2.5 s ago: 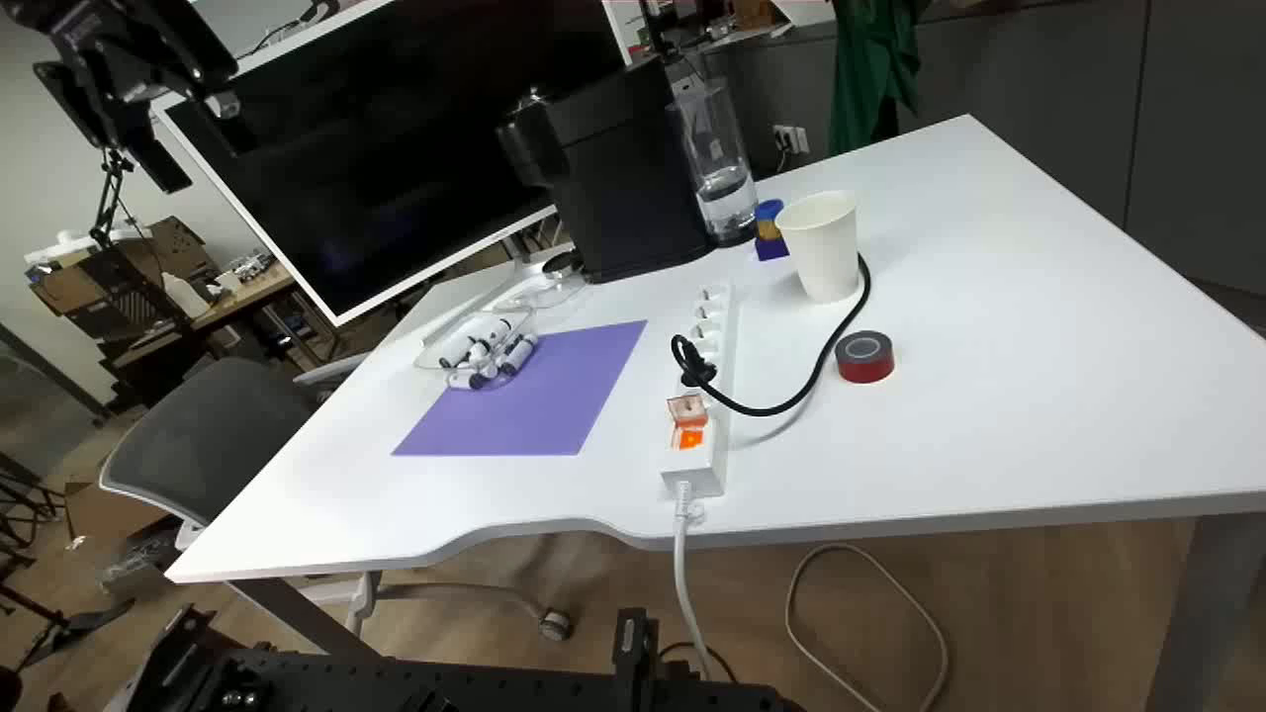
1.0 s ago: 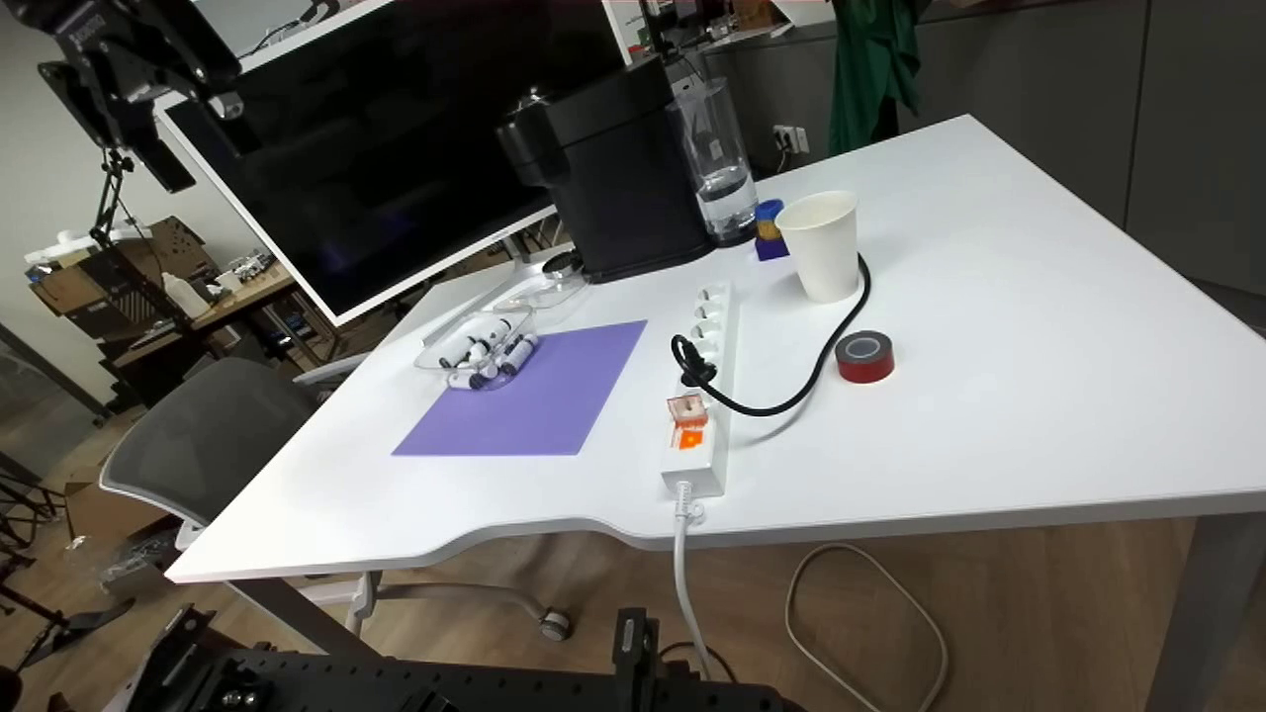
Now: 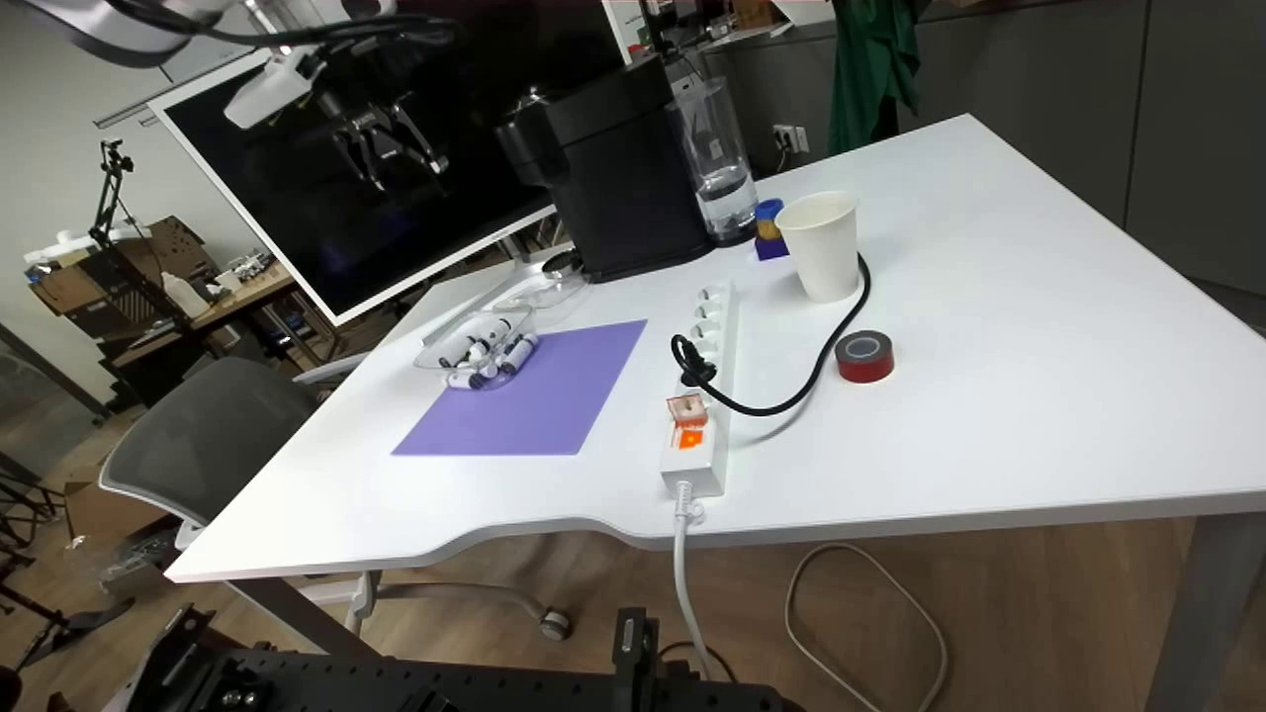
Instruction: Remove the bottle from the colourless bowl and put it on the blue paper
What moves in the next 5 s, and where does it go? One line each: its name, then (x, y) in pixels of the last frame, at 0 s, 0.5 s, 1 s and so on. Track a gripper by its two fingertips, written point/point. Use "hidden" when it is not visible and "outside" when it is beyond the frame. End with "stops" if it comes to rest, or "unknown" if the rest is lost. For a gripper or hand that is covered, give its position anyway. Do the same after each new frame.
gripper: (452, 190)/(409, 203) (470, 258)/(430, 268) (479, 271)/(440, 277) (496, 304)/(456, 314) (506, 320)/(466, 332) (508, 322)/(467, 336) (507, 328)/(465, 342) (501, 341)/(472, 350) (481, 340)/(474, 342) (475, 323)/(475, 323) (496, 323)/(493, 323)

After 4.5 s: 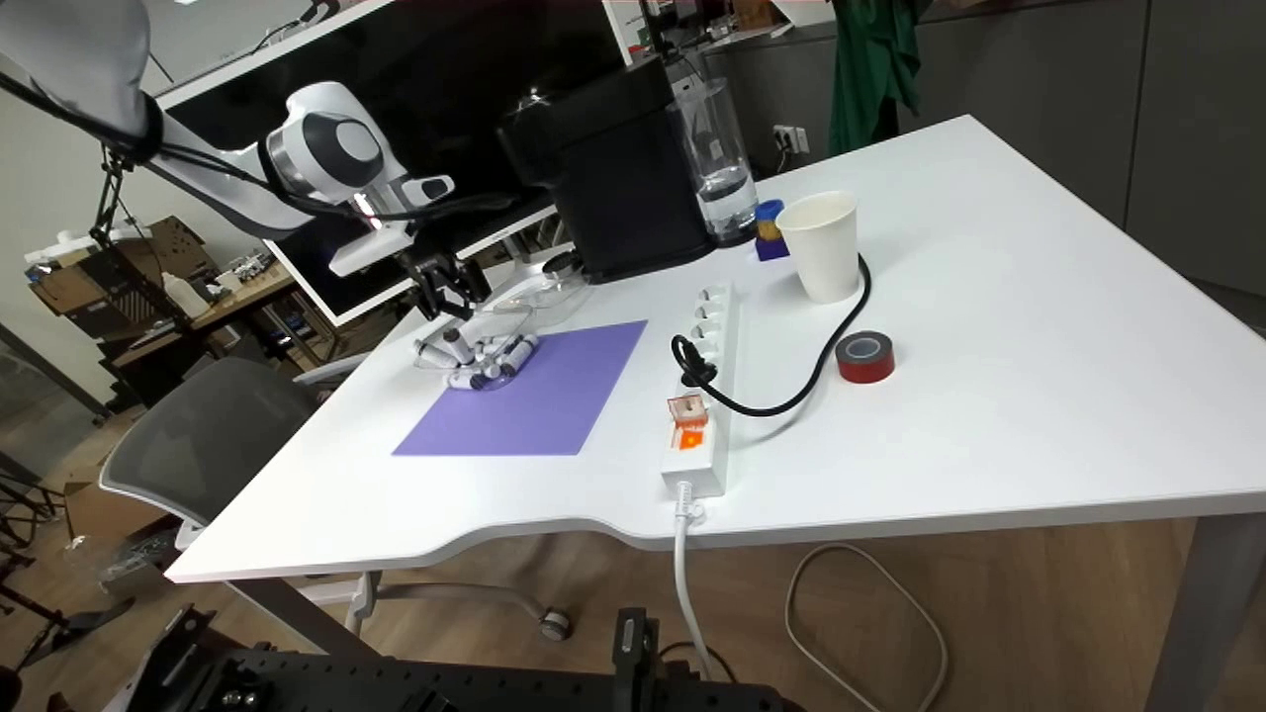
small white bottle with dark cap: (439, 354) (438, 356) (436, 357) (435, 358) (435, 358) (435, 358) (435, 358) (435, 358) (435, 342) (423, 316) (450, 292)
gripper: (475, 324)/(475, 324) (495, 322)/(493, 322) (490, 328)/(467, 335) (452, 315)/(408, 333) (443, 322)/(398, 343) (450, 335)/(406, 357) (441, 348)/(408, 365) (428, 357)/(412, 365) (427, 347)/(414, 353) (403, 316)/(390, 319) (425, 286)/(413, 285)

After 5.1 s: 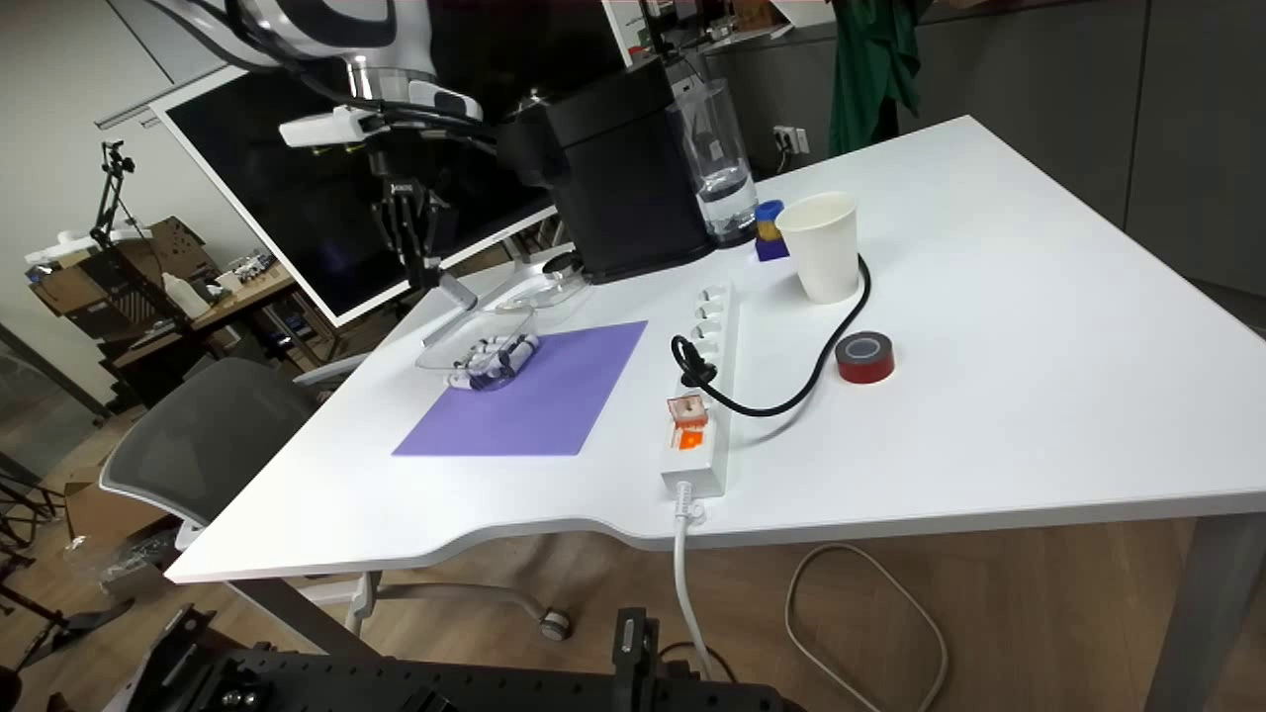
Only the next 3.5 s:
small white bottle with dark cap: (455, 289) (495, 309) (524, 338) (541, 350) stops
gripper: (432, 286)/(420, 285) (471, 305)/(462, 299) (503, 335)/(496, 326) (525, 348)/(520, 337) (534, 350)/(530, 339) (533, 341)/(520, 312) (504, 294)/(477, 272) (452, 250)/(425, 248)

